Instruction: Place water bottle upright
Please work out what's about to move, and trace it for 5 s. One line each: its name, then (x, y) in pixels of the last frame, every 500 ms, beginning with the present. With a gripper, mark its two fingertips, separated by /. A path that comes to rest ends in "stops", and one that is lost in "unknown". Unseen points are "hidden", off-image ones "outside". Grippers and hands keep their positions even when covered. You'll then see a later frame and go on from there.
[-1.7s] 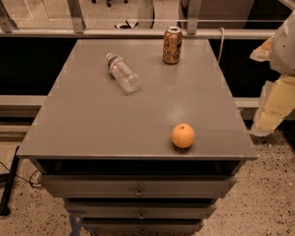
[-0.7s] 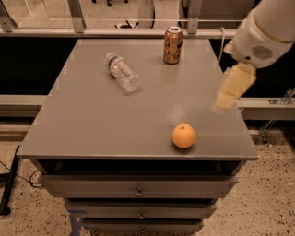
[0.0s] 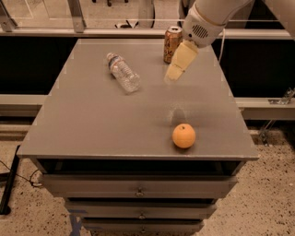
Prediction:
robot gripper with yellow fingers: (168, 81)/(183, 35) (144, 77)/(165, 38) (120, 72)/(146, 41) (112, 74)/(144, 48) (103, 75)/(142, 55) (100, 76)/(141, 56) (96, 77)/(140, 57) (97, 79)/(142, 58) (101, 81)/(138, 61) (107, 78)/(129, 63) (108, 74)/(125, 61)

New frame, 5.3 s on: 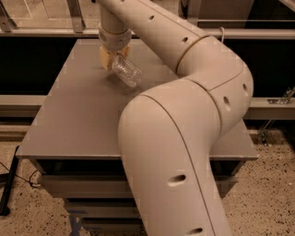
clear plastic water bottle: (124, 68) (125, 61) (126, 55) (131, 49) (148, 44) (162, 48) (170, 54) (174, 59) (175, 62) (176, 64) (177, 65)
robot gripper with yellow fingers: (108, 71)/(124, 58) (108, 62)/(121, 49) (107, 54)/(117, 40) (113, 47)/(121, 33) (132, 41)/(140, 29) (148, 48)/(154, 34) (157, 54)/(164, 39) (162, 57)/(170, 42) (163, 59)/(173, 46) (164, 61)/(175, 48) (165, 61)/(176, 49)

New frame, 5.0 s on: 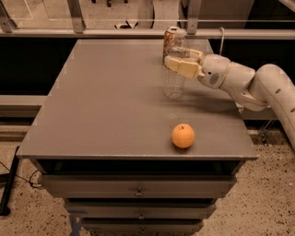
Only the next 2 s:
robot gripper with yellow fingers: (165, 61)/(176, 49) (166, 64)/(177, 49) (167, 74)/(181, 50) (175, 81)/(191, 50) (189, 86)/(209, 54)

